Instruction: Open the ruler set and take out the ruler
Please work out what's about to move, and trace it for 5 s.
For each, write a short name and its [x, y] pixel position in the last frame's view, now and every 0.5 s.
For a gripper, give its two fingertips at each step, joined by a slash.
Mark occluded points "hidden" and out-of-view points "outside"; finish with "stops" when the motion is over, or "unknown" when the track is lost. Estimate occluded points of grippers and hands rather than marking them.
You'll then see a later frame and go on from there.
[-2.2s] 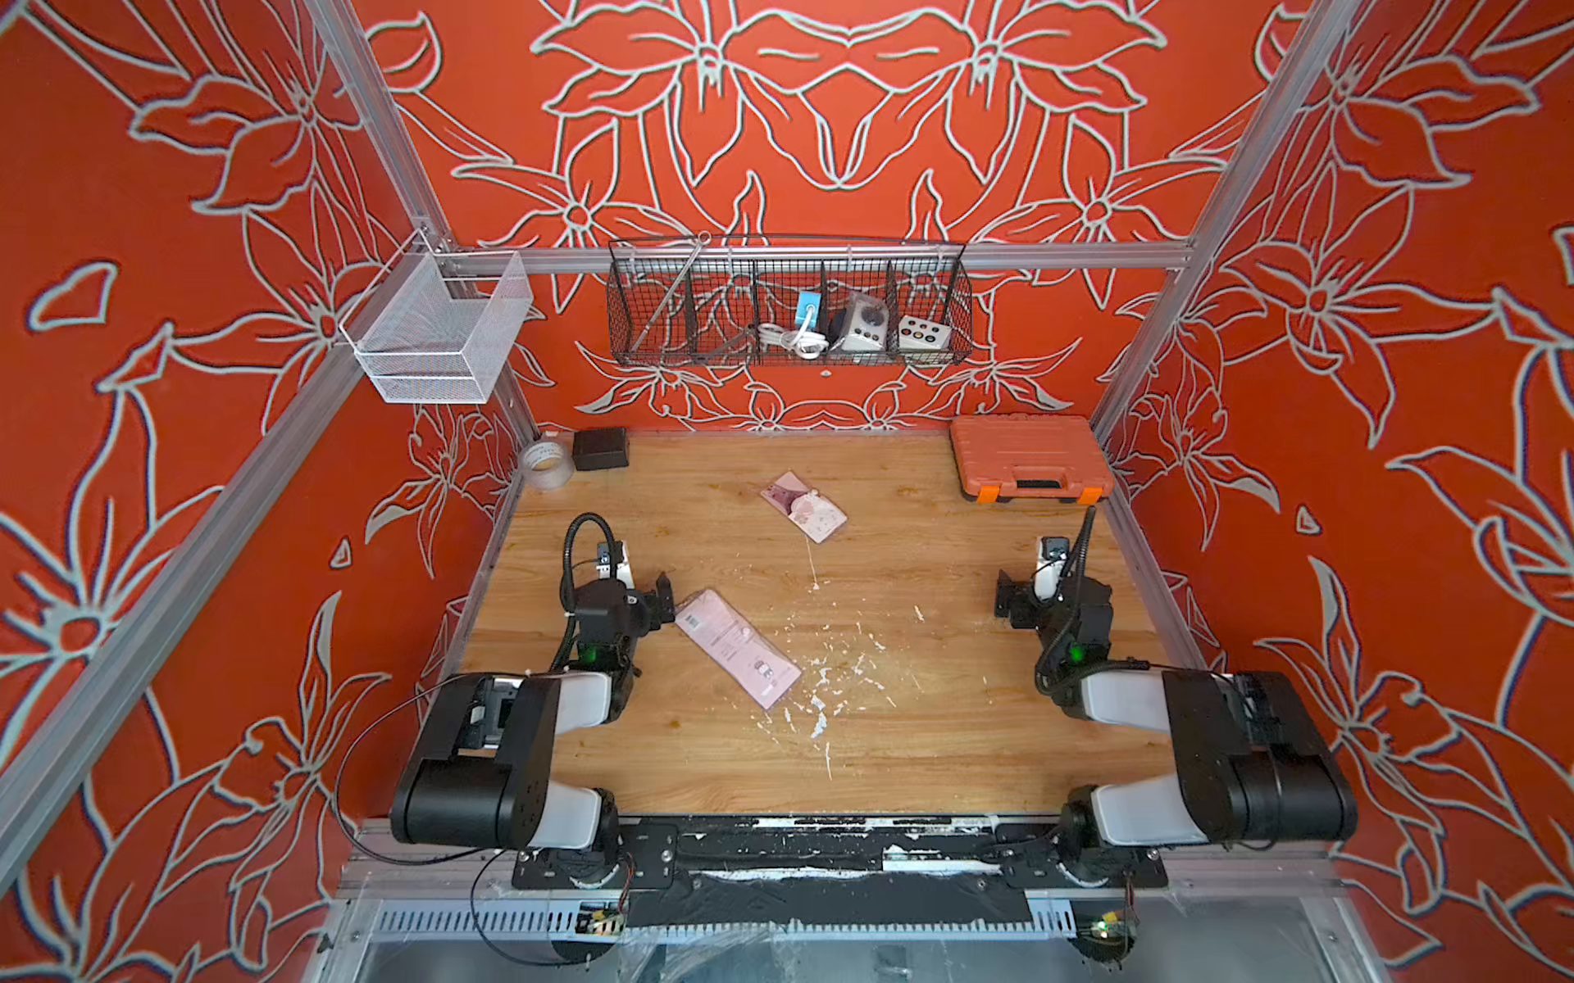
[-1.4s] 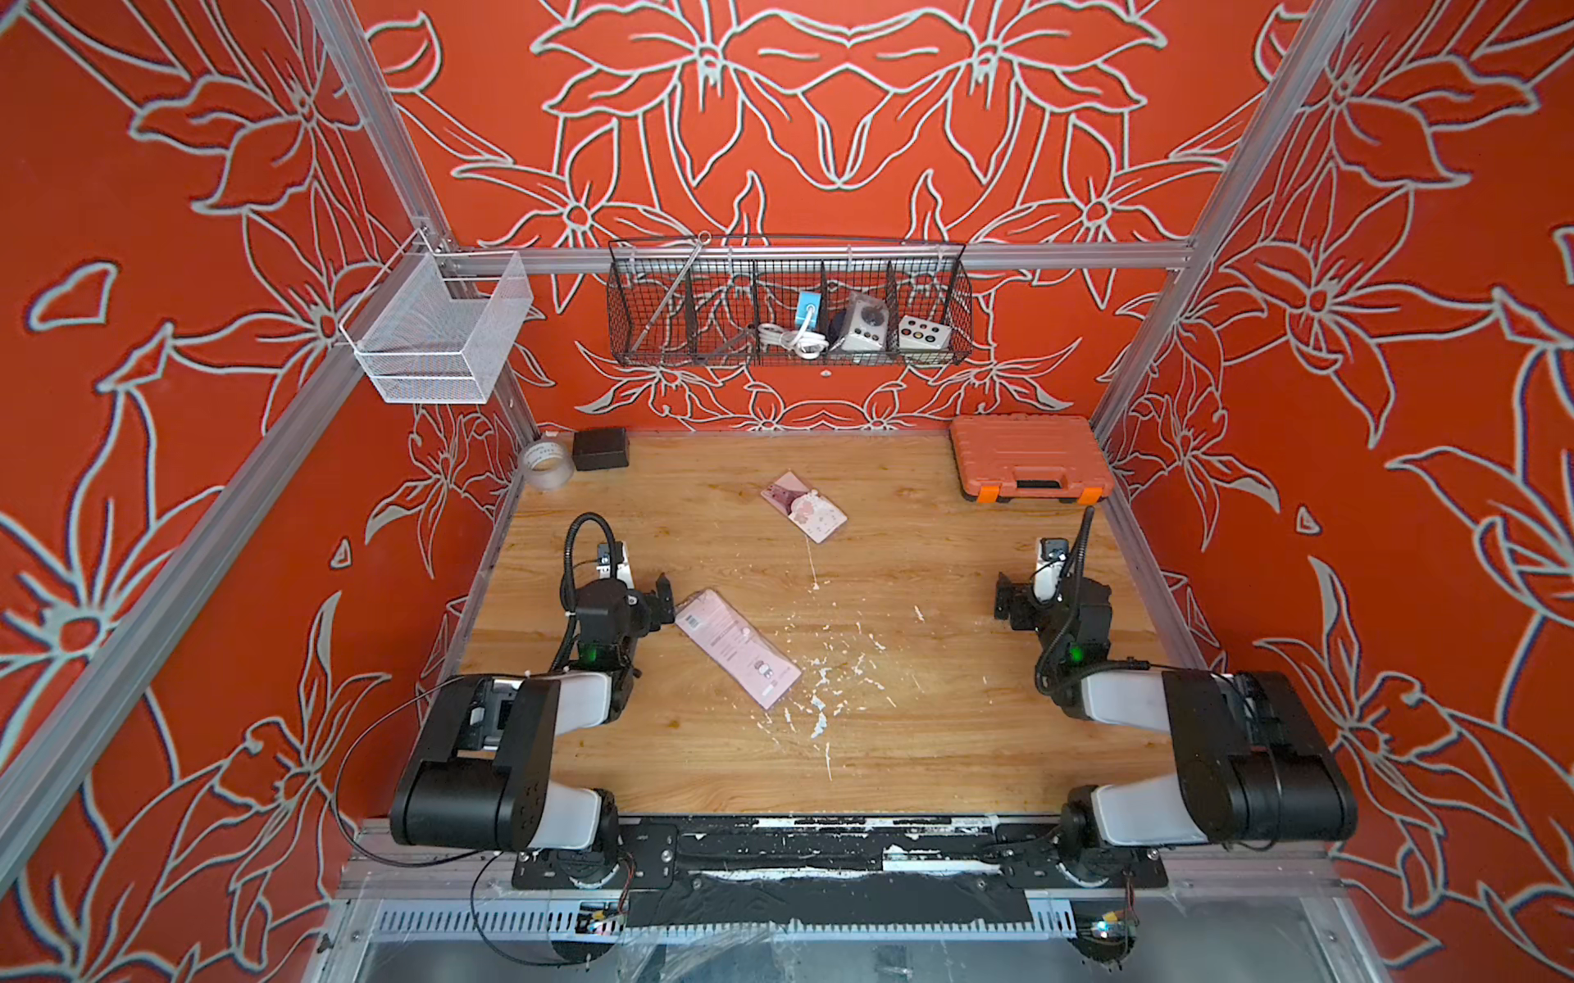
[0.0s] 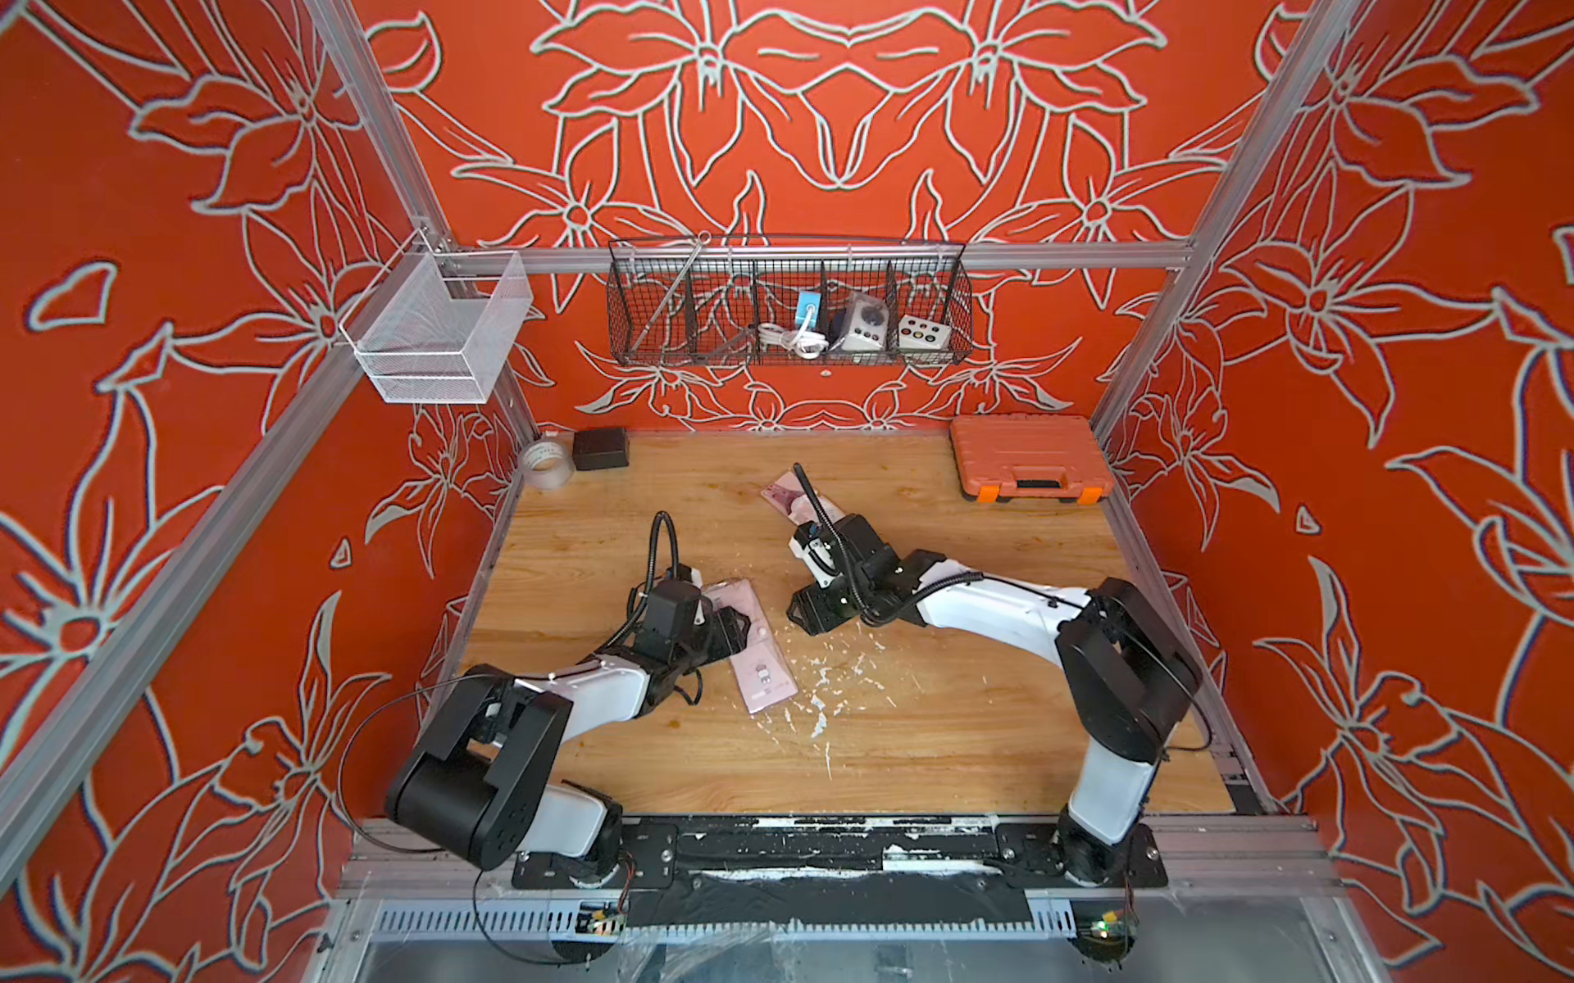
right gripper: [790, 612]/[797, 624] [757, 642]/[766, 657] [768, 633]/[778, 650] [772, 629]/[780, 643] [772, 629]/[777, 639] [762, 624]/[767, 634] [775, 626]/[780, 633] [784, 623]/[789, 630] [761, 622]/[766, 634] stops

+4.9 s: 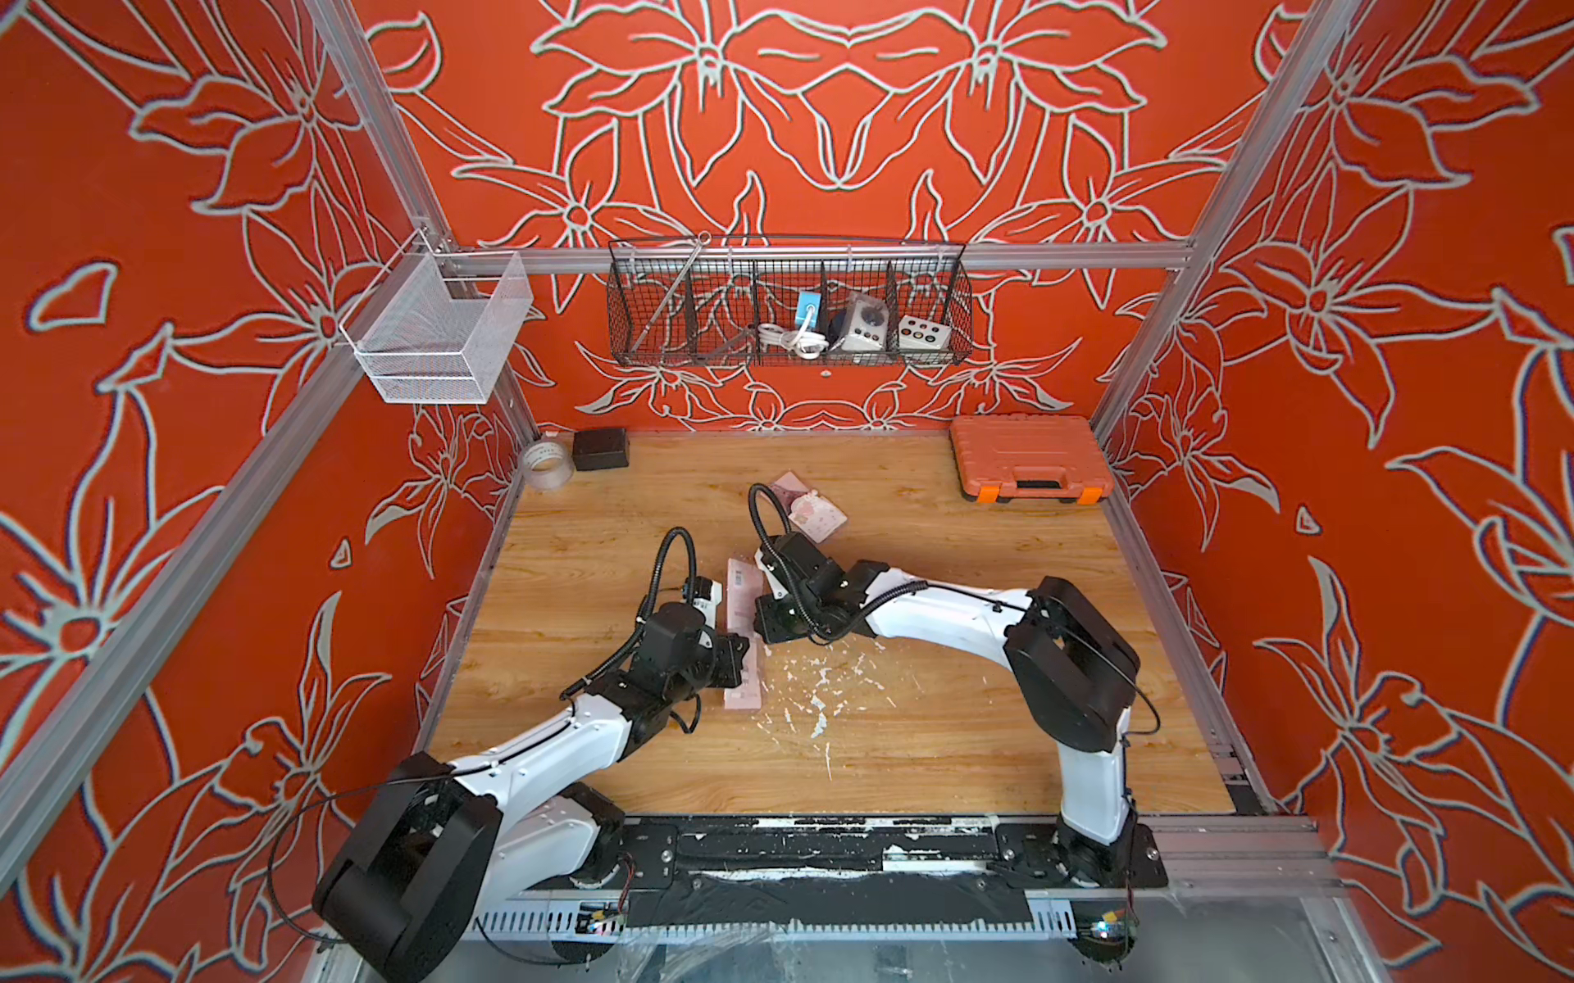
pink ruler set pouch: [740, 634] [734, 632] [732, 621] [741, 617] [744, 620] [741, 621] [746, 623] [758, 628] [781, 624] [787, 626] [798, 638]
left gripper: [748, 639]/[745, 649] [742, 636]/[739, 646] [739, 626]/[737, 636] [747, 622]/[744, 632] [751, 625]/[749, 635] [750, 626]/[747, 636] [754, 628]/[752, 638] [762, 636]/[760, 645] [784, 633]/[781, 640] [792, 630]/[789, 637] [804, 634]/[800, 642]
right gripper: [755, 617]/[760, 632] [761, 620]/[766, 635] [800, 623]/[806, 638] [778, 624]/[785, 635] [753, 617]/[760, 629] [754, 623]/[760, 636] [758, 626]/[766, 639] [777, 634]/[784, 643] [808, 632]/[813, 639] [821, 635]/[826, 643] [820, 642]/[825, 648]

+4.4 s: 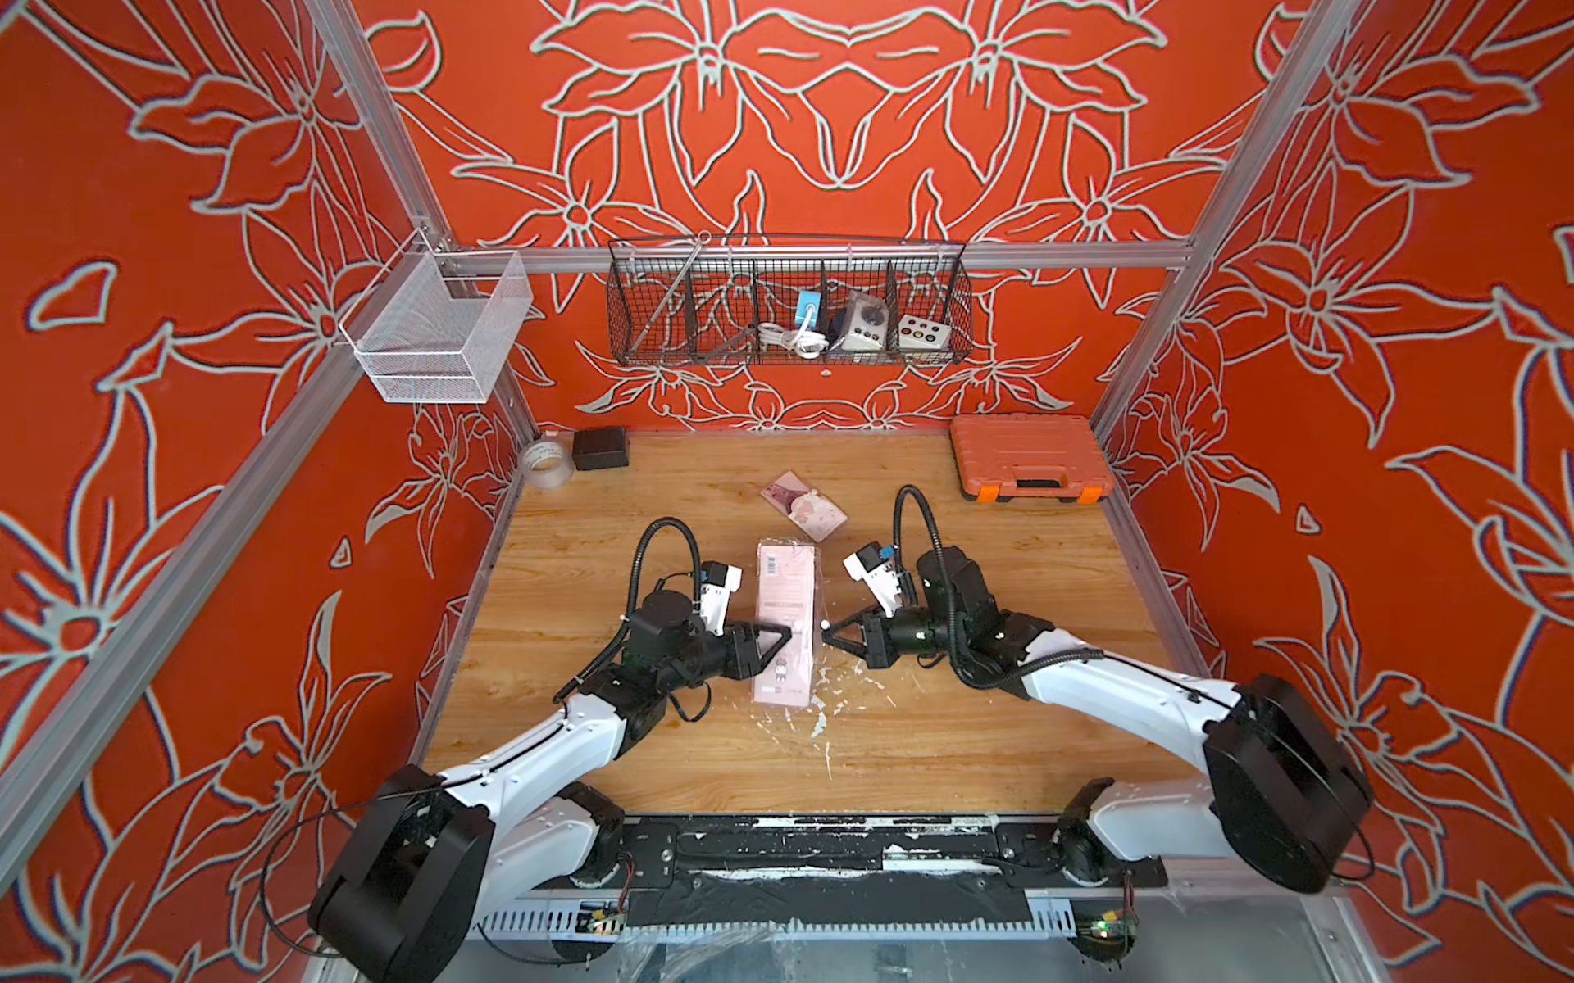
pink ruler set pouch: [784, 624] [796, 635] [807, 647] [805, 650] [794, 649] [782, 647] stops

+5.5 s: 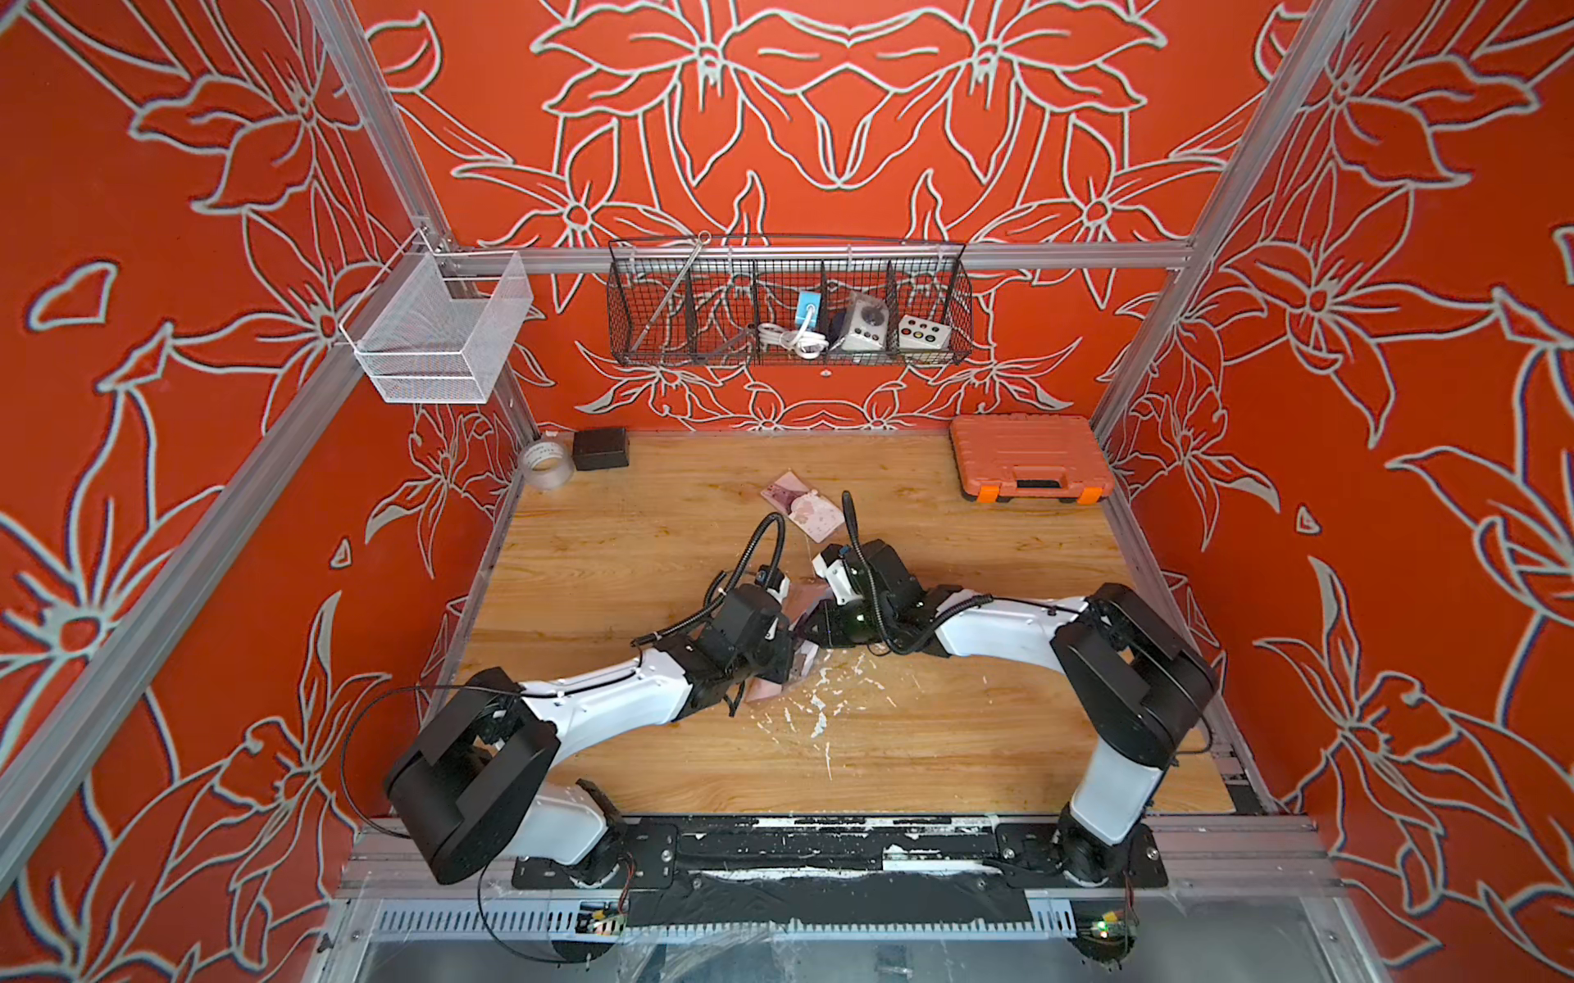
pink ruler set pouch: [784, 639] [782, 639] [782, 639] [779, 638] [777, 635] [761, 632] [738, 629] [719, 627] [709, 627] stops
transparent protractor: hidden hidden hidden hidden hidden [807, 624] [818, 617] [820, 609] [788, 597] [767, 595] [762, 597]
left gripper: [797, 646]/[794, 654] [794, 646]/[792, 654] [794, 646]/[792, 654] [791, 645]/[789, 652] [790, 640]/[787, 648] [776, 635]/[773, 643] [758, 631]/[755, 638] [740, 626]/[738, 634] [728, 625]/[725, 632] [720, 629]/[718, 636] [716, 632]/[714, 639]
right gripper: [792, 627]/[797, 636] [791, 627]/[796, 636] [790, 627]/[795, 636] [792, 627]/[796, 633] [802, 625]/[805, 629] [815, 616]/[818, 621] [827, 608]/[829, 613] [830, 600]/[832, 605] [797, 587]/[800, 592] [782, 584]/[787, 590] [756, 598]/[763, 607]

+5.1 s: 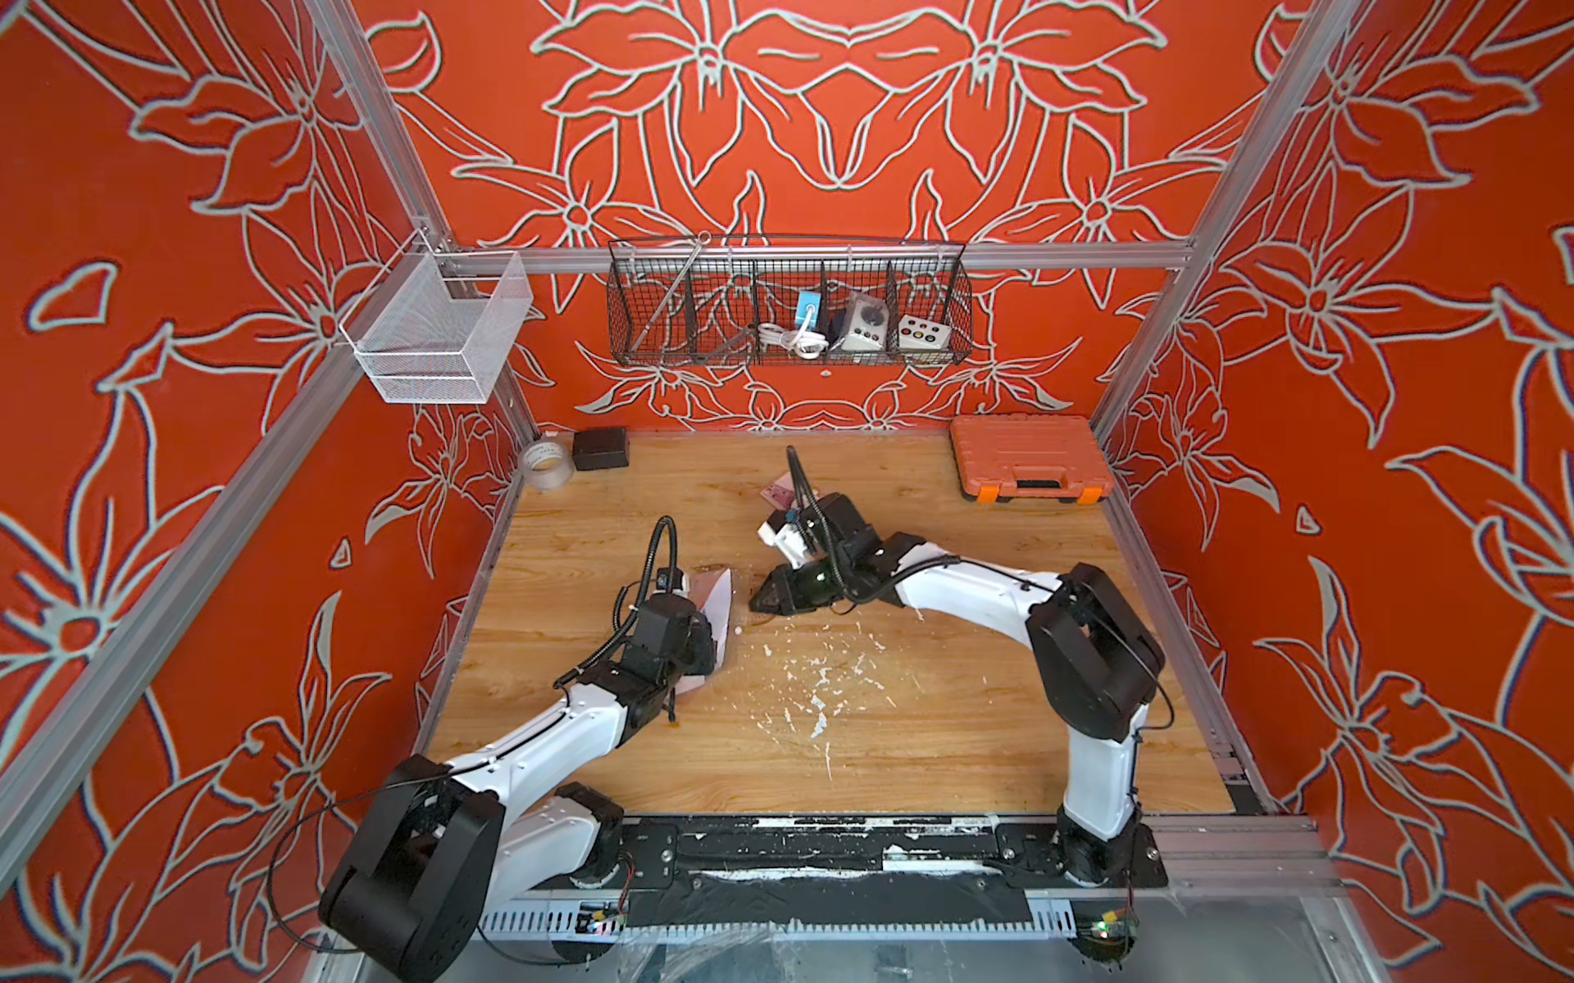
transparent pink triangle ruler: hidden hidden hidden hidden hidden [755, 592] [794, 596] [808, 605] stops
right gripper: [748, 602]/[755, 612] [716, 624]/[723, 632] [706, 619]/[713, 627] [705, 622]/[709, 628] [724, 616]/[727, 621] [755, 603]/[758, 607] [805, 602]/[808, 607] [816, 609]/[820, 615] [815, 600]/[821, 607] [803, 595]/[810, 603] [721, 619]/[725, 629]

